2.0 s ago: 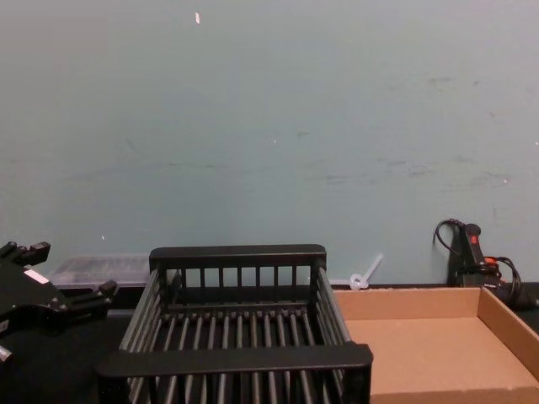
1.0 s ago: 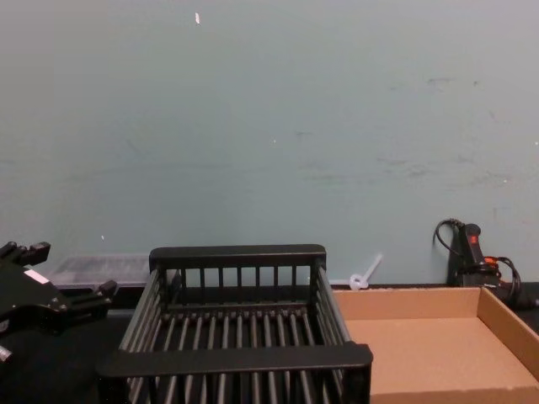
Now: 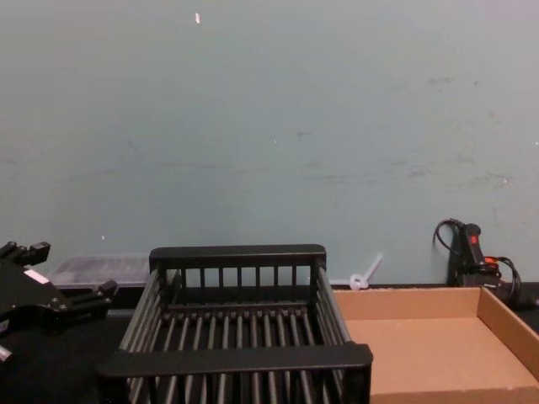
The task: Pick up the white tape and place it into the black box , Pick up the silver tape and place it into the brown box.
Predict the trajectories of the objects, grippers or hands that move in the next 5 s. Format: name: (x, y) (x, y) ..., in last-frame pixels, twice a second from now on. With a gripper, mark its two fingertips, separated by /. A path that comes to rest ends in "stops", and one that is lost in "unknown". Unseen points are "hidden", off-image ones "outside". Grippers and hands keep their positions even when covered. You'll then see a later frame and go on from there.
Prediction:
white tape roll: hidden hidden hidden hidden hidden hidden hidden (506, 323) (424, 291) (351, 281) (299, 285)
right gripper: outside outside outside outside outside outside outside (515, 293)/(526, 286) (446, 269)/(456, 263) (371, 259)/(381, 254) (320, 262)/(330, 256)

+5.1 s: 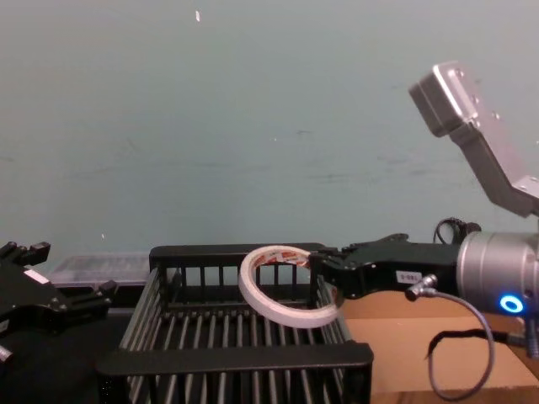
white tape roll: (290, 286) (283, 332) (277, 365) (271, 369) stops
right gripper: (311, 263)/(321, 257) (308, 263)/(321, 255) (298, 267)/(327, 250) (293, 270)/(341, 242) (319, 266)/(371, 237) (368, 319)/(414, 297) (417, 372)/(456, 357) (480, 402)/(514, 401) outside outside outside

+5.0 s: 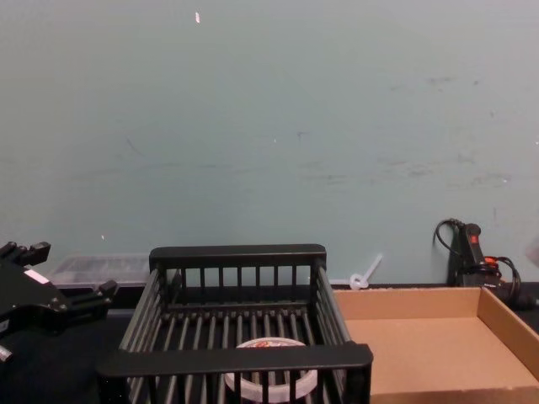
silver tape roll: hidden hidden hidden hidden hidden (440, 402) (454, 363) (463, 332) (462, 329) (464, 341) (467, 361)
right gripper: outside outside outside outside outside (443, 400)/(456, 389) (457, 348)/(469, 339) (466, 310)/(478, 302) (465, 309)/(478, 301) (458, 312)/(483, 298) (448, 318)/(491, 293)

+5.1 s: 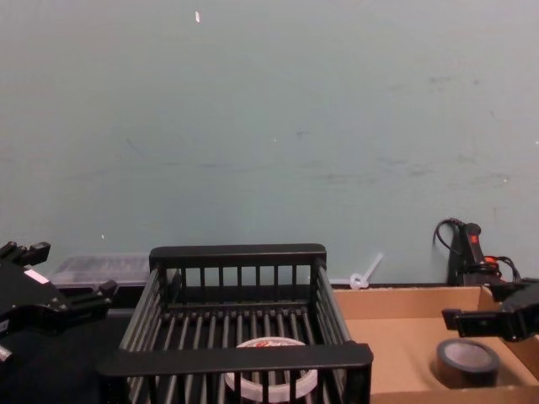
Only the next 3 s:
right gripper: (446, 319)/(493, 292) (458, 300)/(515, 274) (487, 288)/(537, 265) (489, 295)/(537, 272) stops

